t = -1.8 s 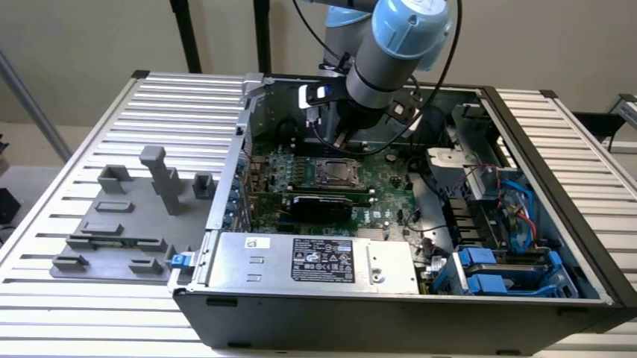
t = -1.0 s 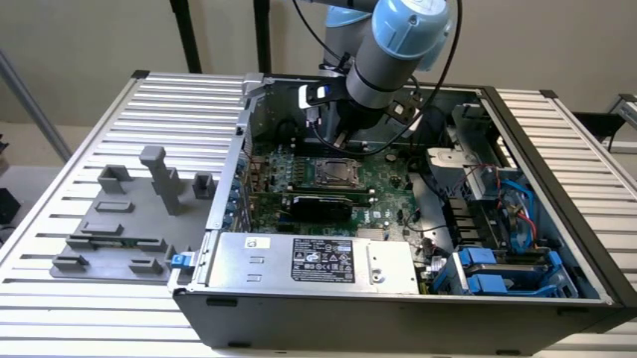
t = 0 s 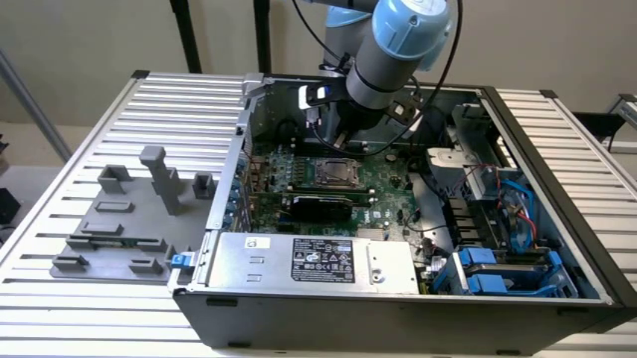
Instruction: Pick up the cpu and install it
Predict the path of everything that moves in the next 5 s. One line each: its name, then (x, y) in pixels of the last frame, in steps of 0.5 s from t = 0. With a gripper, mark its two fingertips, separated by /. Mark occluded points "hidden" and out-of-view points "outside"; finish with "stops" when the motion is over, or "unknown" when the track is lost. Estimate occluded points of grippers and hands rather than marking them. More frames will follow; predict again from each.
gripper: (338, 149)/(338, 148) (339, 150)/(339, 150) (340, 152)/(340, 152) (336, 155)/(336, 154) (331, 157)/(331, 157) (329, 163)/(329, 163) (325, 168)/(325, 168) (321, 169)/(322, 169) (320, 170)/(320, 170) (318, 172)/(318, 172) (315, 174)/(315, 174)

